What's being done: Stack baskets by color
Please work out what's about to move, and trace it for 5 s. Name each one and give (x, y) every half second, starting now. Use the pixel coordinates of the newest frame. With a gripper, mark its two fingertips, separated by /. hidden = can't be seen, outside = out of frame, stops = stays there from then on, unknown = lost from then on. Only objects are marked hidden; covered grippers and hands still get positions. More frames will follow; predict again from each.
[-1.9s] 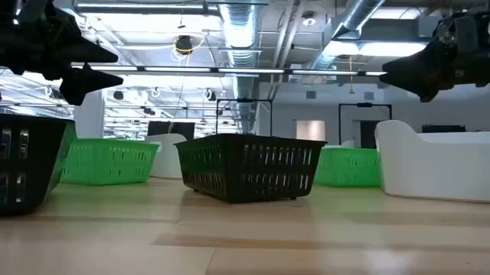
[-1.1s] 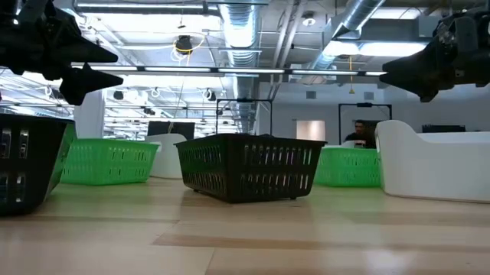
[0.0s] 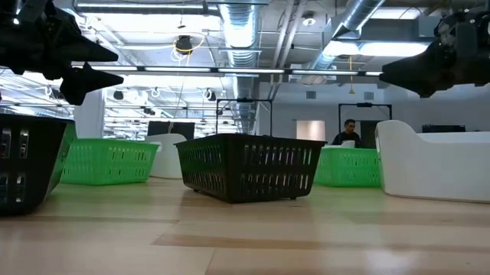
white plastic bin: (447, 162) (447, 162) (447, 162) (447, 162) (447, 162) (447, 162) (447, 162) (447, 162) (443, 163) (397, 75) (330, 85)
robot's left gripper: (122, 80)/(117, 61) (124, 75)/(124, 52) (120, 88)/(125, 66) (122, 12)/outside (130, 8)/outside (127, 19)/(132, 1) (135, 23)/outside (139, 25)/(139, 4) (140, 27)/(142, 9) stops
robot's right gripper: (382, 72)/(380, 79) (382, 61)/(379, 76) (381, 62)/(380, 83) outside/(390, 10) (402, 42)/(409, 54) (422, 73)/(425, 77) (455, 105)/(451, 108) (450, 143)/(446, 144) (456, 151)/(456, 151) (388, 66)/(388, 66) (321, 76)/(321, 76)

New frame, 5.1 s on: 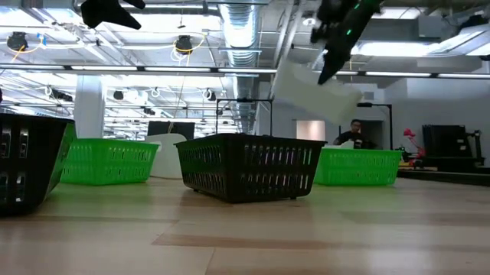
white plastic bin: (316, 92) (309, 120) (311, 130) (310, 135) (309, 138) (309, 139) (309, 138) (309, 144) (308, 150) stops
robot's right gripper: (316, 86)/(316, 86) (302, 119)/(302, 119) (305, 124)/(304, 124) (303, 125)/(302, 126) (299, 125)/(299, 125) (300, 125)/(299, 125) (299, 124)/(299, 125) (303, 134)/(302, 135) (300, 127)/(299, 128) (272, 91)/(272, 94) (216, 52)/(214, 55)

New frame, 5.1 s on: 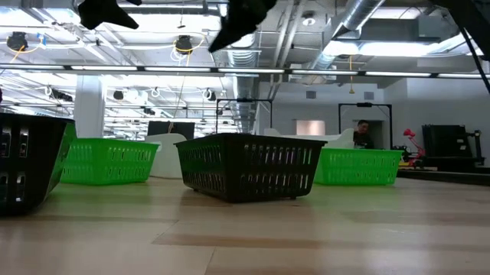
white plastic bin: (184, 157) (184, 157) (199, 125) (215, 91) (246, 62) (298, 82) (306, 108) (307, 124) (308, 135) (308, 142) (308, 144)
robot's left gripper: (137, 26)/(140, 6) (121, 6)/outside stops
robot's right gripper: (209, 51)/(207, 53) (200, 139)/(195, 137) (212, 173)/(209, 171) (212, 150)/(212, 150) (247, 63)/(247, 63) (297, 92)/(297, 92) (309, 126)/(309, 126) (312, 136)/(312, 136) (312, 135)/(311, 136) (310, 128)/(308, 130) (323, 103)/(321, 108)

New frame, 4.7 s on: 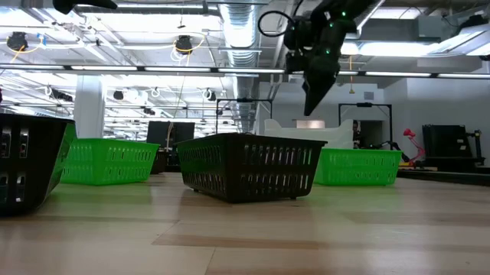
green slotted basket: (354, 167) (354, 167) (354, 167) (351, 167) (350, 167) (349, 167) (315, 137) (227, 89) (138, 68) (113, 103) (151, 140)
green slotted basket: (106, 161) (106, 161) (106, 161) (106, 161) (106, 161) (106, 161) (106, 161) (106, 161) (106, 161) (113, 156) (149, 162)
robot's right gripper: (306, 113)/(305, 116) (333, 99)/(329, 105) (365, 135)/(354, 138) (354, 156)/(347, 156) (344, 137)/(339, 138) (352, 168)/(349, 167) (326, 153)/(326, 153) (210, 56)/(210, 56) (118, 49)/(119, 50) (78, 96)/(79, 97) (144, 140)/(145, 140)

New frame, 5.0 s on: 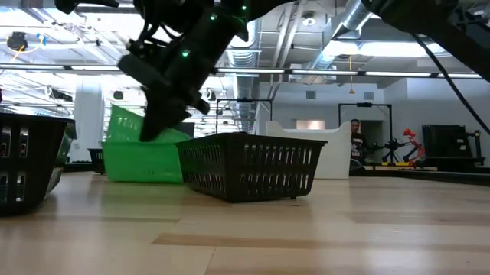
green slotted basket: (151, 140) (191, 150) (216, 155) stops
green slotted basket: (149, 162) (190, 163) (217, 162) stops
robot's right gripper: (144, 140)/(145, 140) (197, 160)/(197, 159) (219, 165)/(219, 164) (217, 158)/(217, 156) (221, 147)/(222, 145) (234, 127)/(234, 126) (309, 56)/(309, 62) outside outside outside outside

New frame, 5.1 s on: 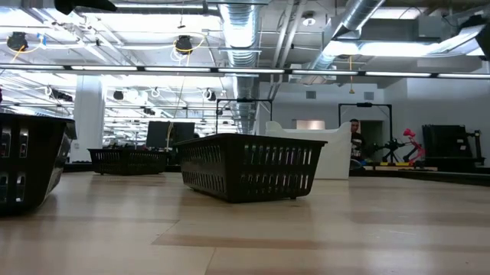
green slotted basket: hidden hidden (469, 149) (370, 108) (271, 68) (225, 75) (222, 108) (227, 120) (227, 133) (226, 139) (225, 145)
robot's right gripper: outside outside outside (339, 80)/(339, 80) (242, 45)/(242, 45) (225, 72)/(225, 72) (219, 102)/(218, 102) (221, 115)/(221, 115) (225, 128)/(224, 128) (223, 104)/(223, 106) (222, 132)/(221, 133)

